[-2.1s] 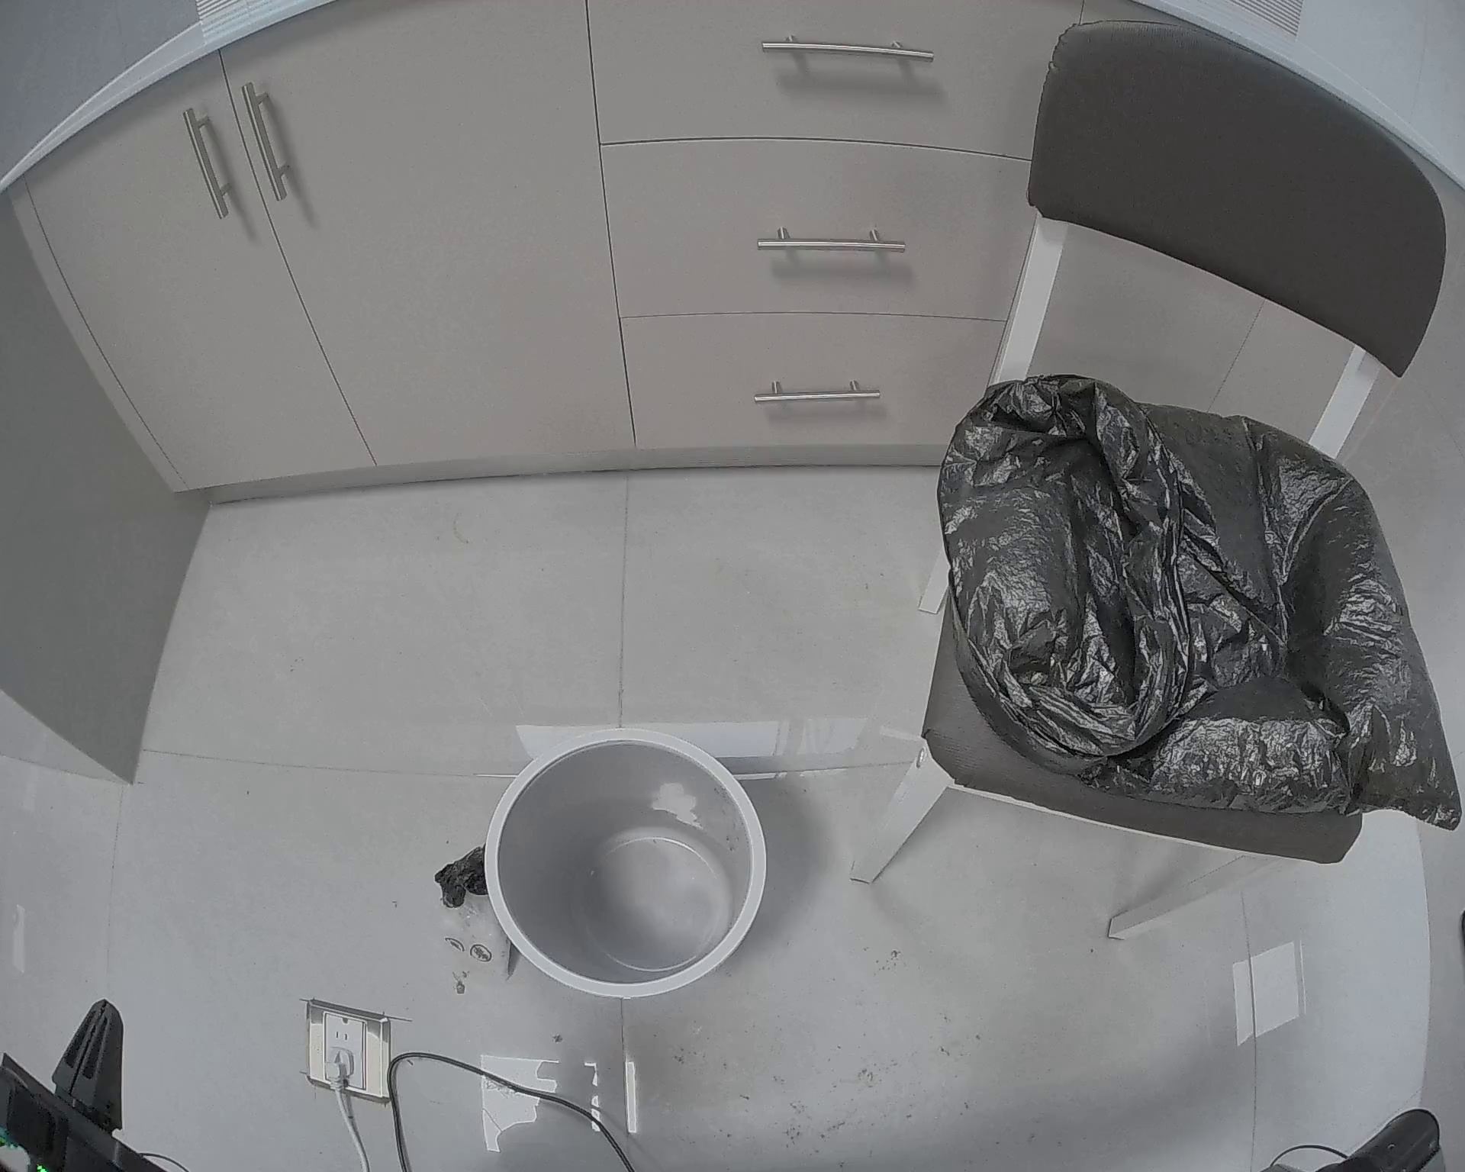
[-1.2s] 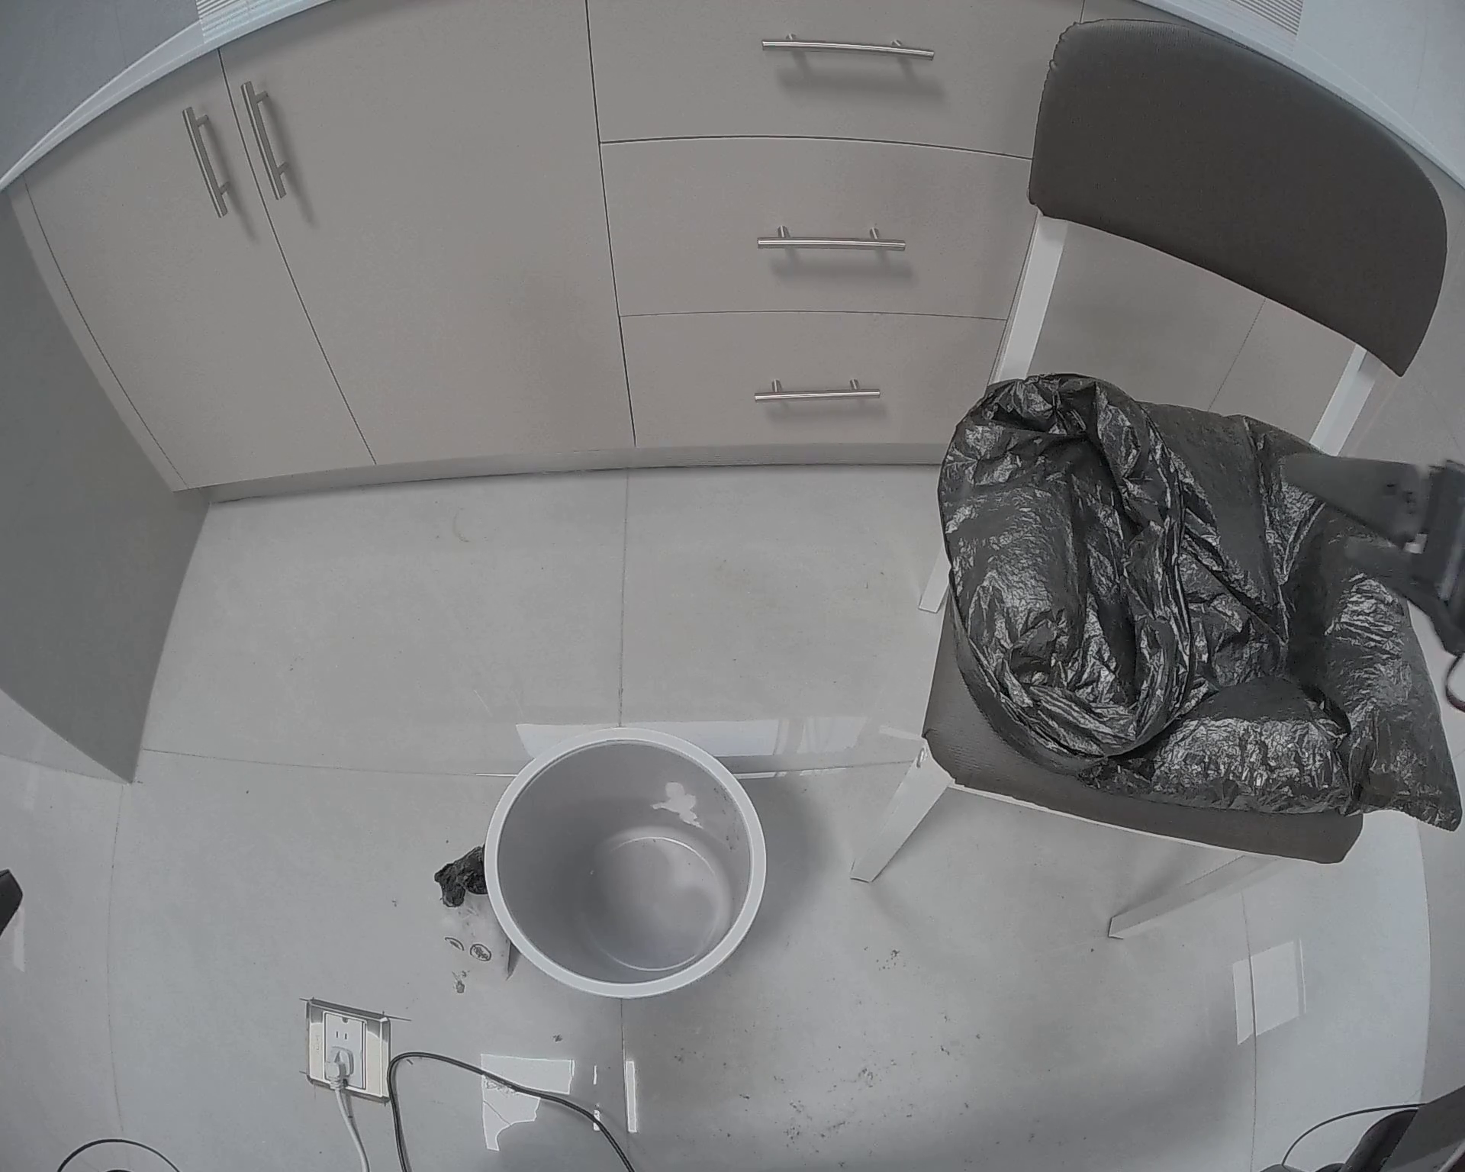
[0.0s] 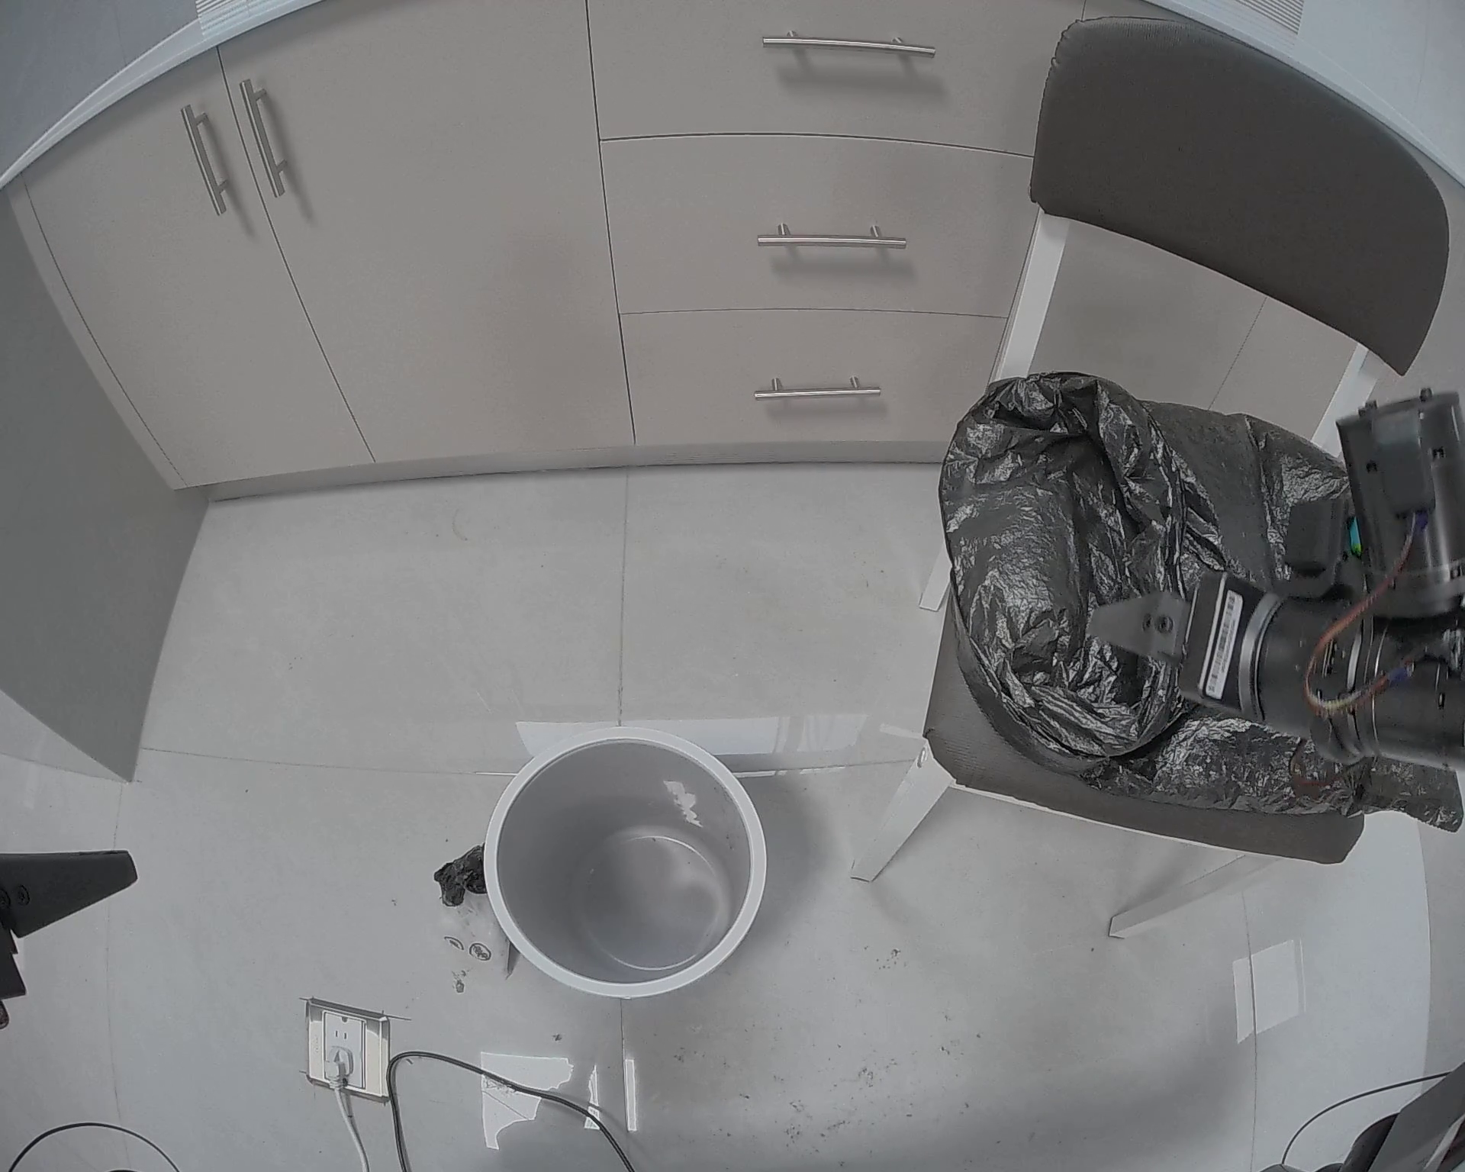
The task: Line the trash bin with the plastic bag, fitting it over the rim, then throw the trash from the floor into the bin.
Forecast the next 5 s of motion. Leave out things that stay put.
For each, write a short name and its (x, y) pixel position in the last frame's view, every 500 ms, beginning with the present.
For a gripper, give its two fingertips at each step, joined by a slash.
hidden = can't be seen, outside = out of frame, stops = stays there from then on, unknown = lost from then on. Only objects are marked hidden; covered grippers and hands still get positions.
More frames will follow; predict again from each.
black plastic bag: (1181, 602) (1181, 602) (1181, 602) (1181, 604) (1181, 607) (1153, 601) (1114, 650) (1076, 759) (1102, 781) (1138, 781) (1119, 781)
robot's left gripper: (127, 866)/(129, 866) (123, 874)/(126, 875) (113, 875)/(114, 877) (138, 868)/(141, 870) (155, 865)/(157, 866) (165, 881)/(167, 882) (192, 890)/(194, 892) (286, 864)/(288, 865) (469, 780)/(471, 777) (560, 709)/(628, 621) (622, 724)/(705, 634)
robot's right gripper: (1099, 619)/(1217, 664) (1106, 667)/(1207, 746) (1039, 691)/(1145, 778) (1061, 651)/(1160, 741) (1086, 672)/(1153, 732) (1109, 662)/(1113, 666) (1002, 556)/(1005, 559) (981, 716)/(983, 713) (1089, 604)/(1092, 602) (1147, 486)/(1148, 486) (1182, 463)/(1181, 463)

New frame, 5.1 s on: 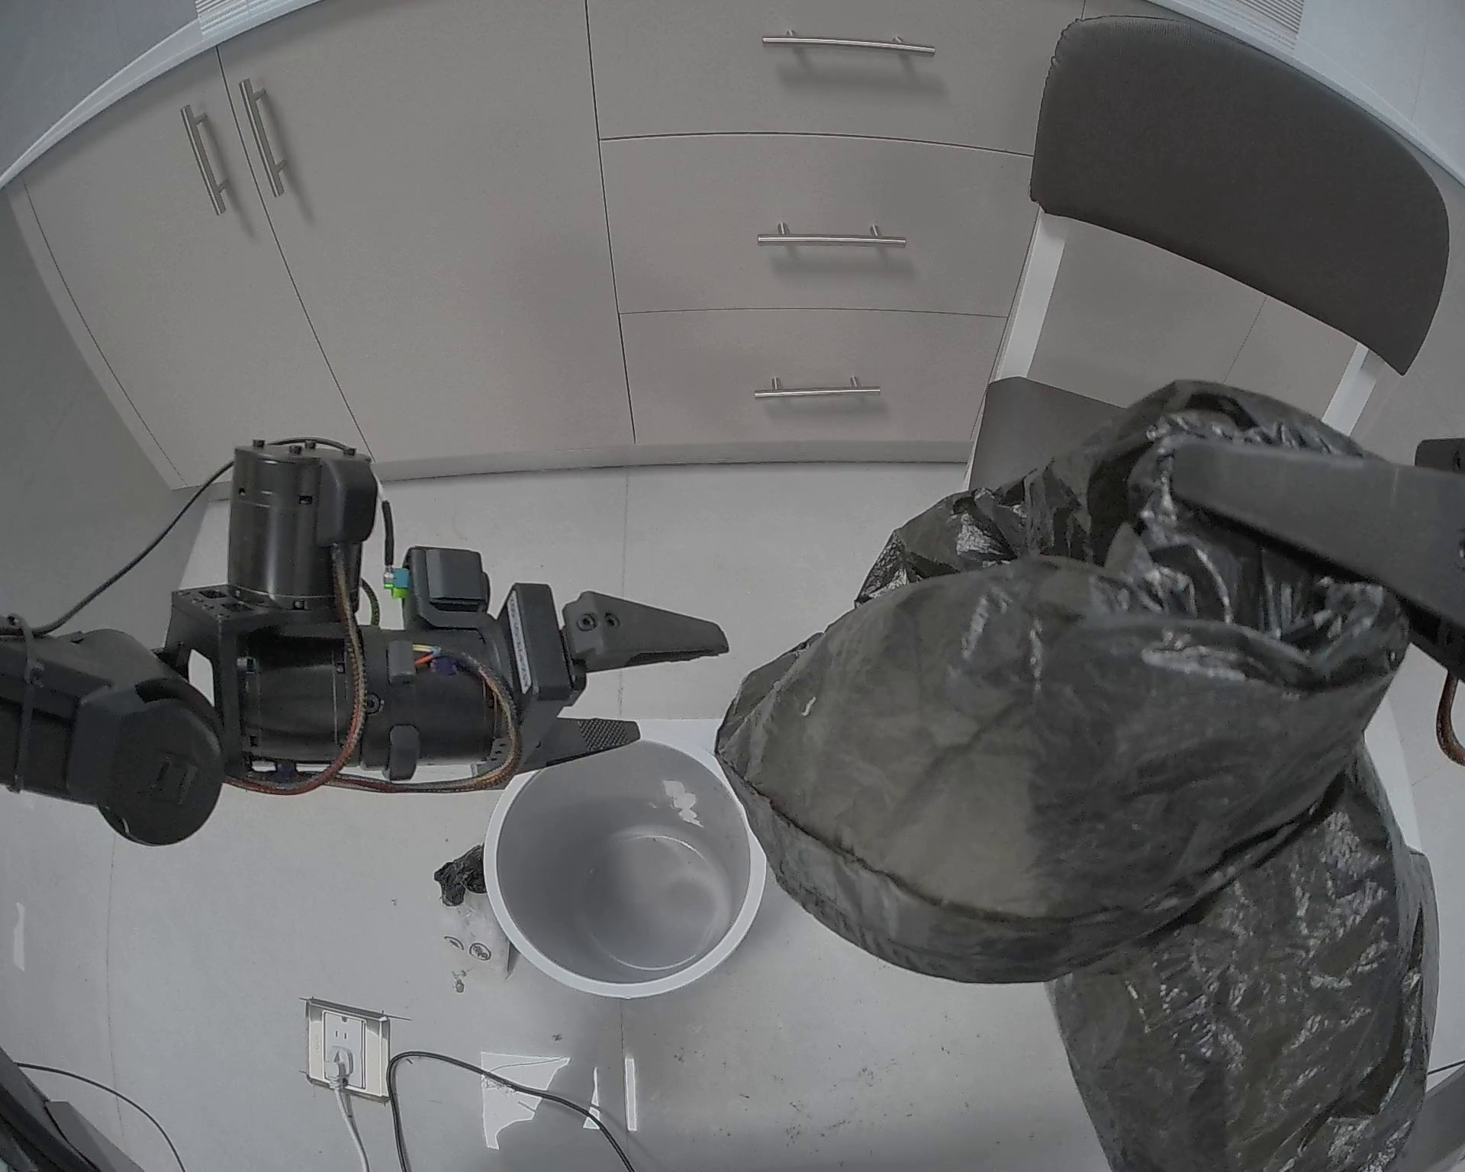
black plastic bag: (1113, 781) (1115, 773) (1120, 780) (1122, 801) (1085, 814) (998, 829) (847, 813) (664, 824) (620, 776) (635, 772) (641, 801)
robot's left gripper: (636, 734)/(720, 646) (717, 736)/(807, 658) (749, 745)/(840, 674) (769, 758)/(862, 690) (827, 745)/(850, 728) (807, 680)/(813, 675) (567, 756)/(570, 750) (424, 798)/(425, 793) (411, 734)/(414, 729) (480, 714)/(484, 709) (502, 734)/(506, 729)
robot's right gripper: (1203, 444)/(1201, 445) (1245, 426)/(1241, 428) (1249, 442)/(1243, 443) (1237, 498)/(1230, 498) (1206, 504)/(1200, 504) (1108, 528)/(1106, 527) (950, 457)/(954, 460) (705, 525)/(714, 526) (612, 545)/(620, 546) (629, 600)/(636, 601) (621, 669)/(628, 670)

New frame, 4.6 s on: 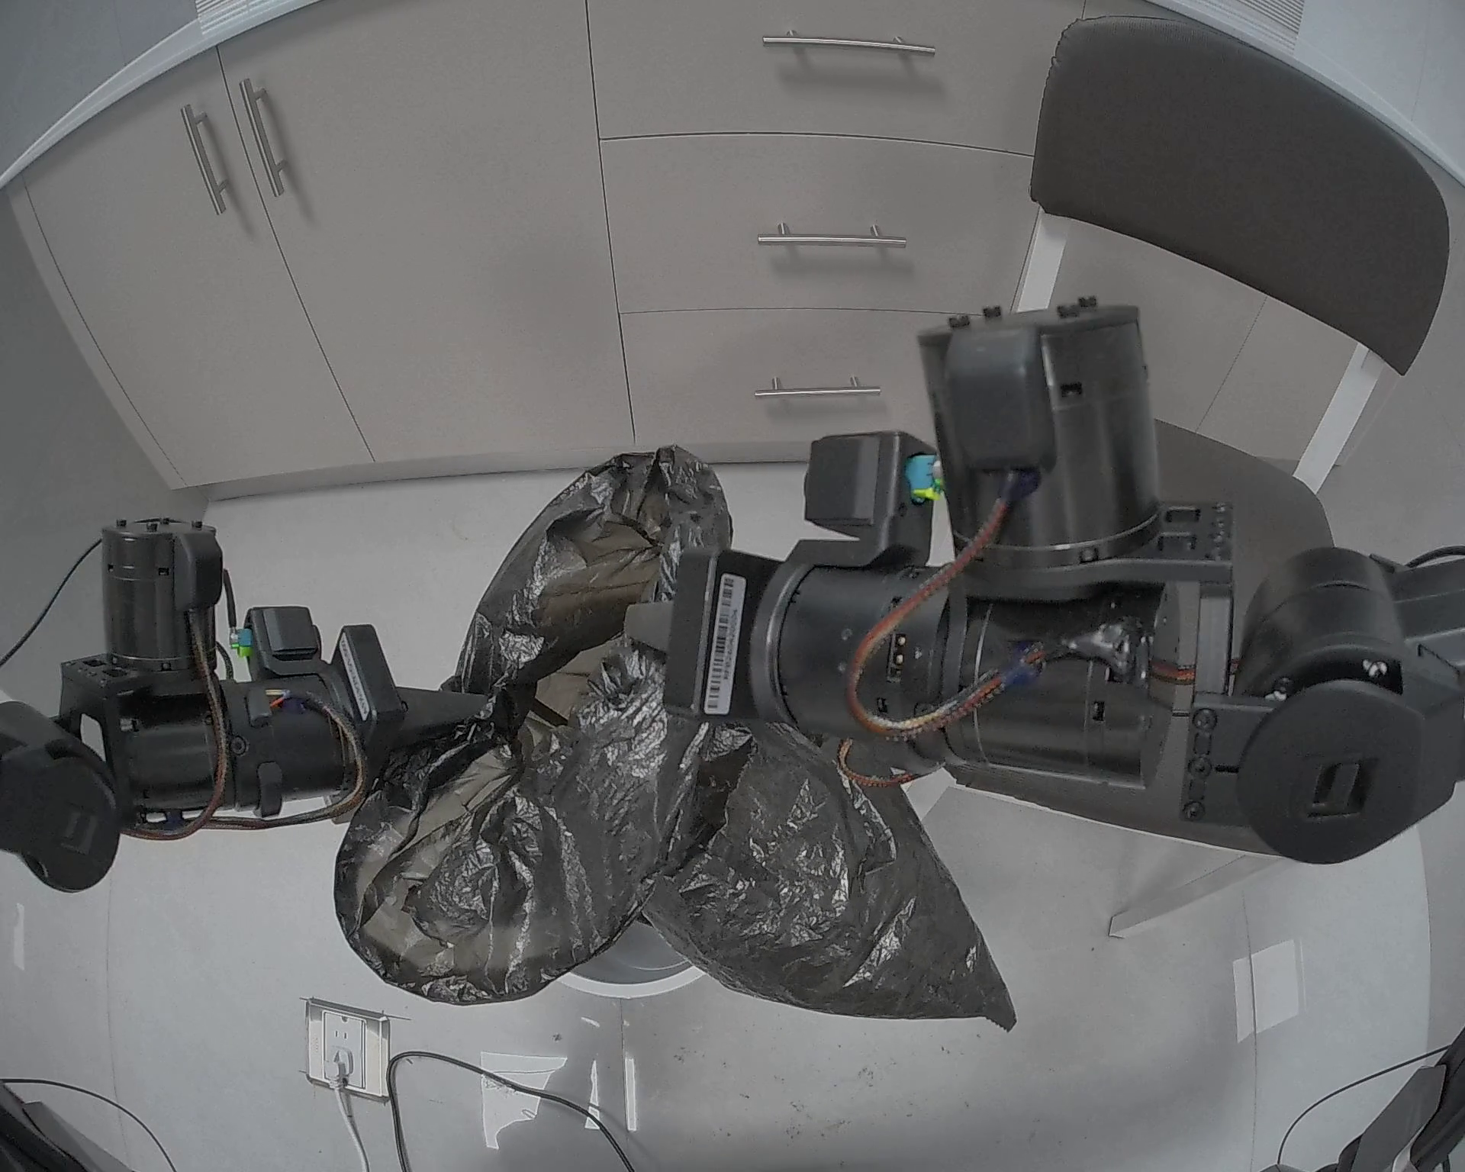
black plastic bag: (641, 774) (641, 808) (636, 819) (630, 829) (628, 839) (643, 865) (641, 872) (647, 867) (653, 863) stops
robot's left gripper: (489, 716)/(492, 711) (497, 737)/(500, 732) (459, 726)/(462, 722) (474, 738)/(477, 734) (477, 745)/(480, 742) (461, 788)/(509, 745) (430, 797)/(491, 743) (471, 853)/(551, 840) (495, 861)/(590, 917) (525, 791)/(640, 841) (547, 831)/(660, 869)
robot's right gripper: (630, 615)/(637, 616) (614, 681)/(620, 682) (587, 714)/(593, 714) (568, 744)/(574, 743) (573, 778)/(578, 777) (566, 795)/(571, 794) (563, 796)/(569, 795) (567, 786)/(573, 785) (570, 765)/(576, 765) (569, 759)/(575, 758) (566, 745)/(571, 744)

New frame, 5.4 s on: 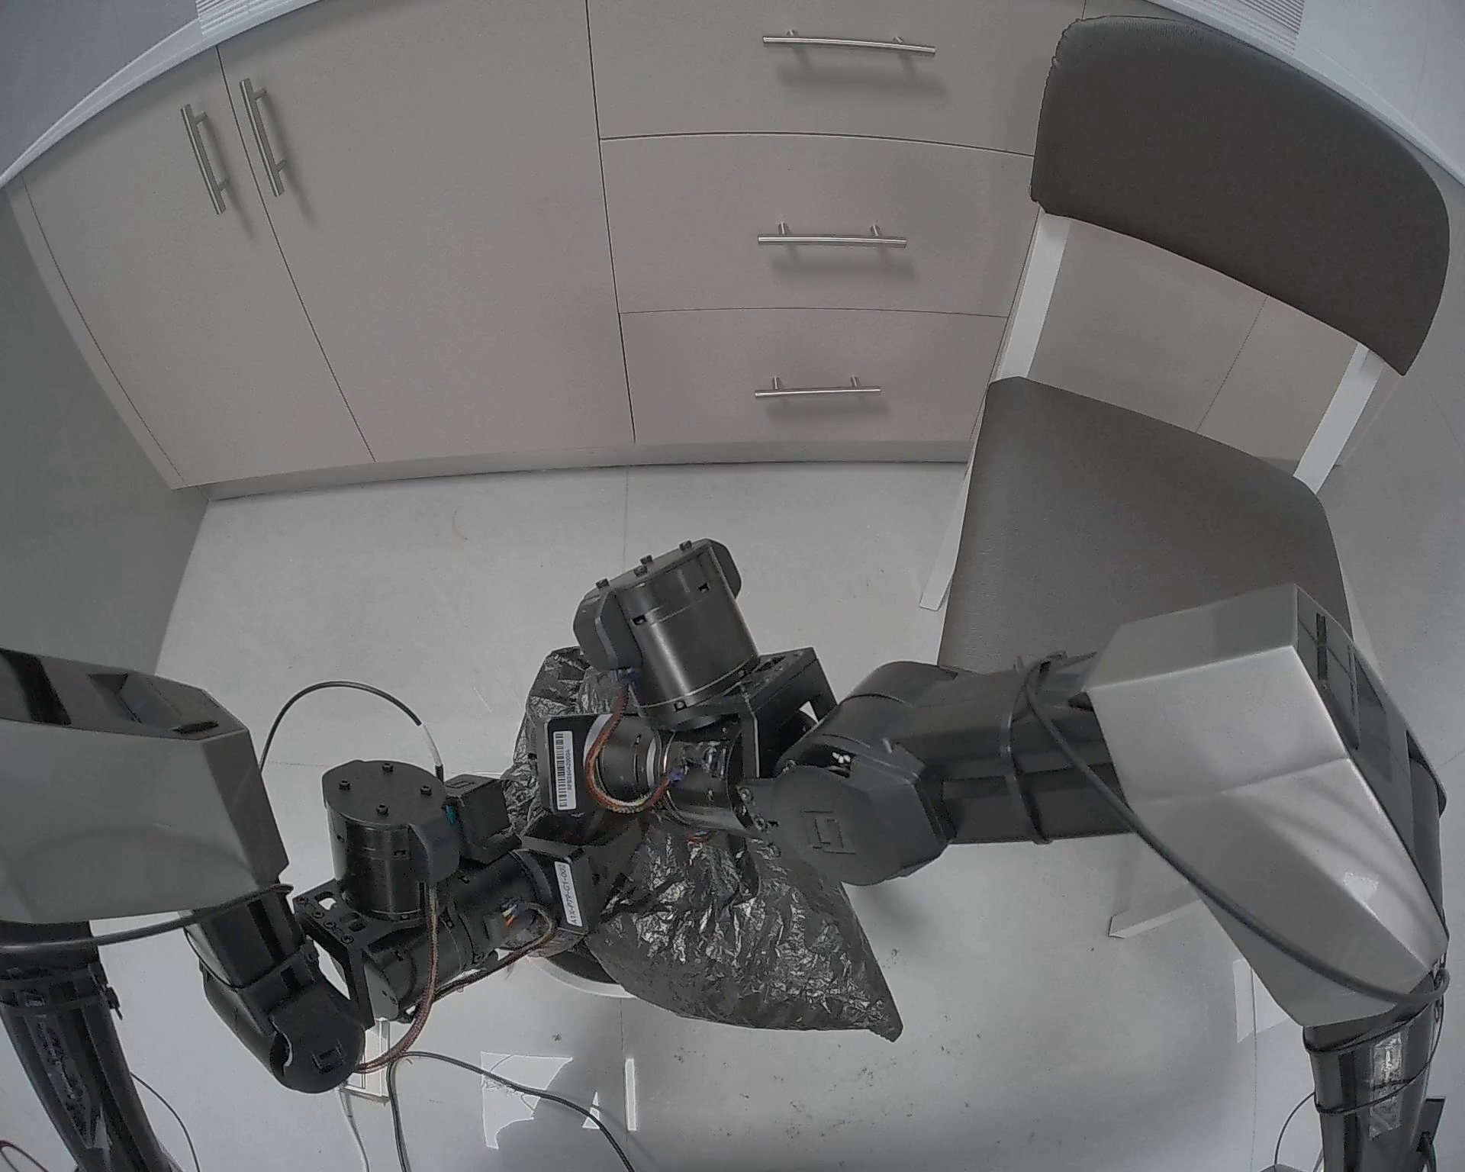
black plastic bag: (664, 856) (688, 855) (694, 847) (668, 843) (646, 837) (636, 834) (620, 824) (611, 817) stops
robot's left gripper: (559, 820)/(636, 833) (623, 824)/(628, 823) (614, 804)/(619, 803) (554, 786)/(558, 785) (532, 779)/(536, 778) (529, 770)/(533, 769) (526, 761)/(530, 759) (524, 757)/(528, 756) (523, 756)/(527, 754) (528, 766)/(531, 765) (533, 806)/(537, 806)
robot's right gripper: (567, 744)/(573, 744) (572, 740)/(579, 739) (526, 719)/(662, 713) (626, 762)/(764, 750) (718, 877)/(853, 843) (724, 957)/(862, 914) (688, 979)/(817, 937) (728, 939)/(735, 937) (629, 878)/(636, 876) (608, 870)/(613, 868) (621, 893)/(626, 891)

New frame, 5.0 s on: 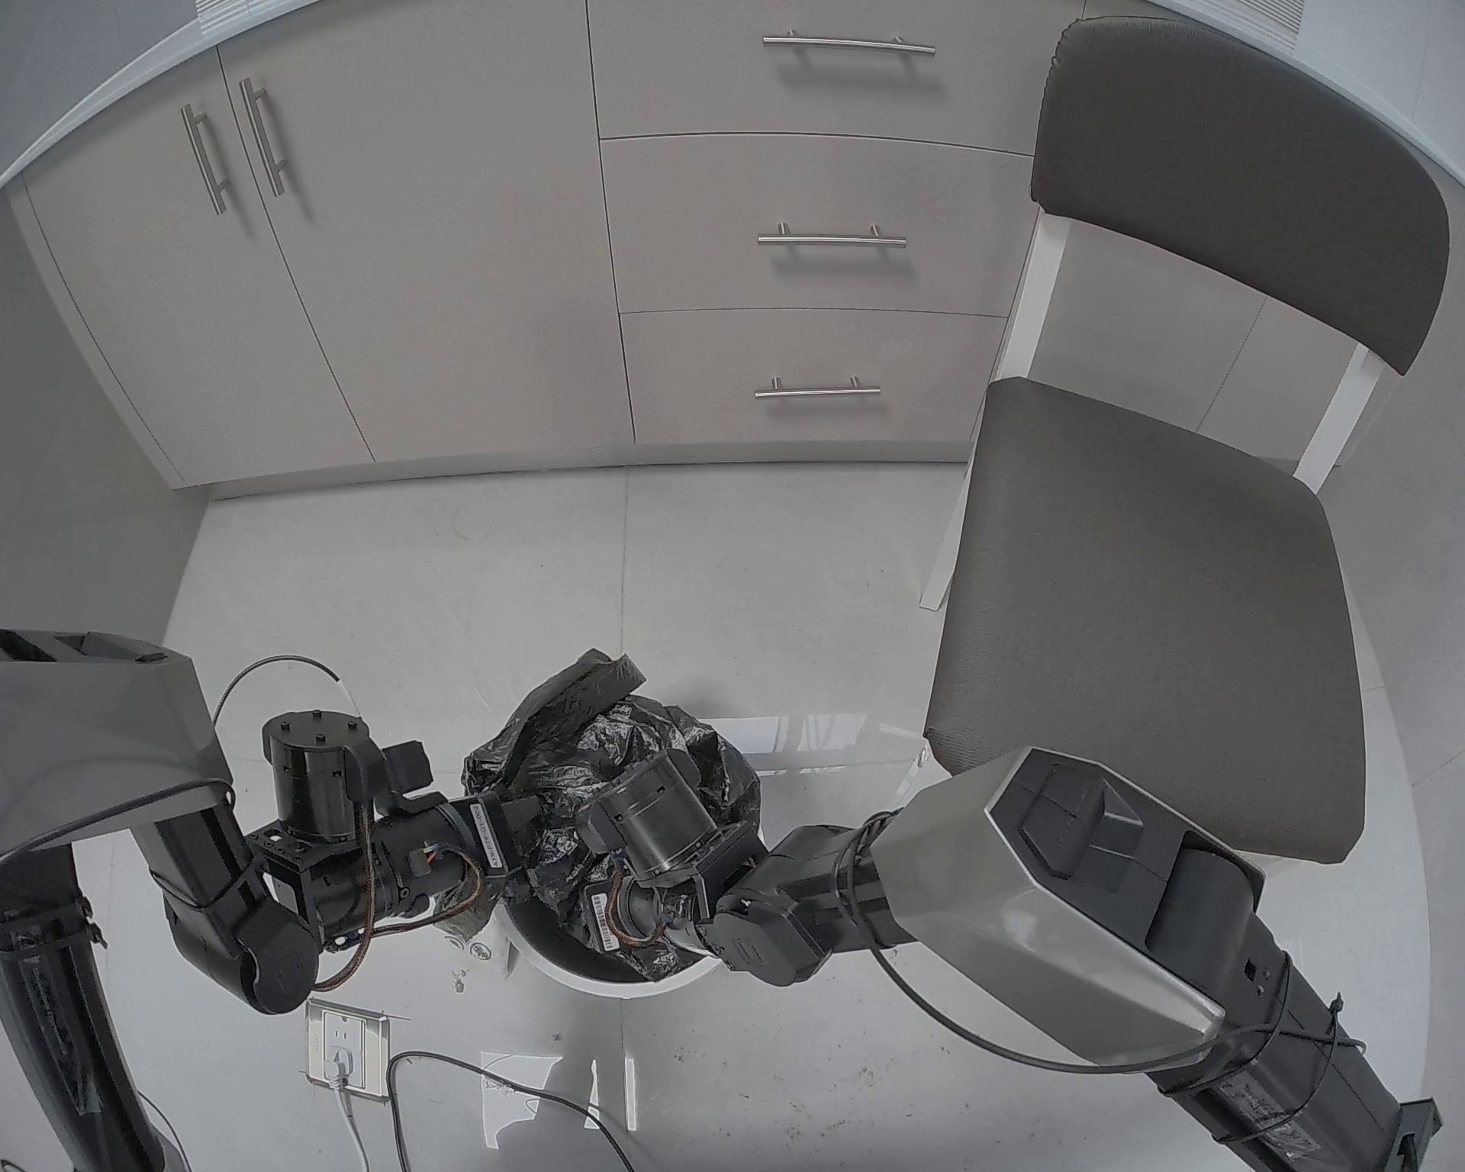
robot's left gripper: (533, 806)/(537, 806) (537, 822)/(541, 822) (538, 822)/(541, 821) (537, 819)/(541, 818) (538, 811)/(542, 810) (541, 802)/(545, 801) (541, 800)/(545, 799) (541, 799)/(545, 798) (544, 802)/(548, 802) (629, 841)/(634, 841) (679, 910)/(684, 912)
robot's right gripper: (621, 893)/(626, 891) (615, 915)/(646, 905) (561, 929)/(679, 895) (553, 832)/(680, 808) (567, 809)/(683, 794) (577, 846)/(685, 830) (605, 876)/(708, 859) (601, 863)/(706, 847) (591, 780)/(714, 765) (628, 715)/(758, 713) (616, 742)/(749, 738)

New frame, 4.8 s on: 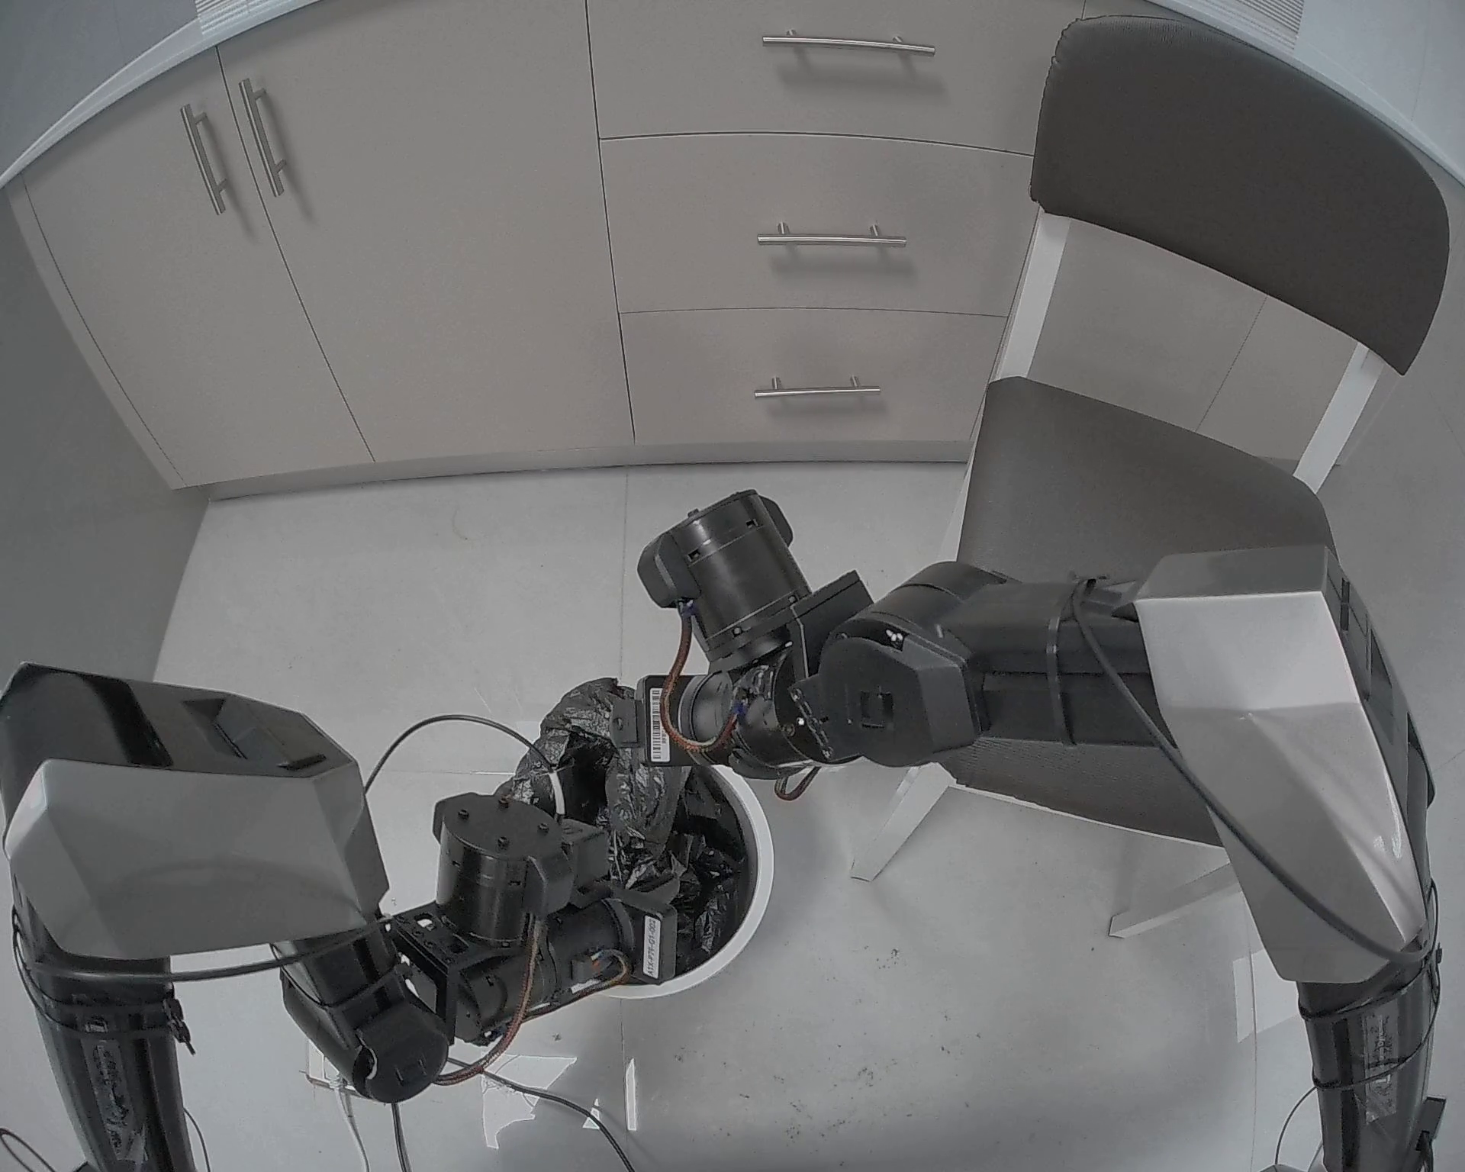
black plastic bag: (616, 826) (609, 831) (613, 835) (615, 834) (618, 833) (622, 835) (624, 836) (627, 842) (627, 849) (629, 849) (636, 856)
robot's left gripper: (669, 880)/(675, 881) (711, 934)/(716, 937) (719, 953)/(724, 956) (717, 954)/(722, 956) (713, 955)/(718, 957) (706, 954)/(711, 956) (714, 953)/(719, 955) (719, 950)/(724, 953) (710, 943)/(765, 969) (707, 960)/(814, 1015) (727, 987)/(832, 1045)
robot's right gripper: (619, 726)/(752, 723) (625, 773)/(757, 765) (642, 833)/(769, 817) (678, 821)/(800, 809) (718, 805)/(839, 802) (736, 808)/(856, 803) (740, 798)/(860, 791) (756, 791)/(873, 772) (765, 810)/(880, 784) stops

